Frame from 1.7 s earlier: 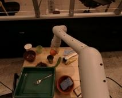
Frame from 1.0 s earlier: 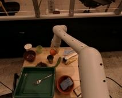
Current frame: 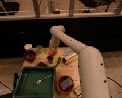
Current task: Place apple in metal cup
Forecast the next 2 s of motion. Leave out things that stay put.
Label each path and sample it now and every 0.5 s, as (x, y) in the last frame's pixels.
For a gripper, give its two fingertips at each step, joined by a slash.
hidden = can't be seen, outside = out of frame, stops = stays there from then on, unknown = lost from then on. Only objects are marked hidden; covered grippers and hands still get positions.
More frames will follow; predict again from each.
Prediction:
red apple: (52, 53) (51, 54) (50, 54) (50, 57) (50, 57)
robot's right gripper: (52, 53)/(51, 53) (54, 56)/(47, 52) (56, 57)/(46, 51) (56, 56)/(46, 51) (57, 55)/(47, 49)

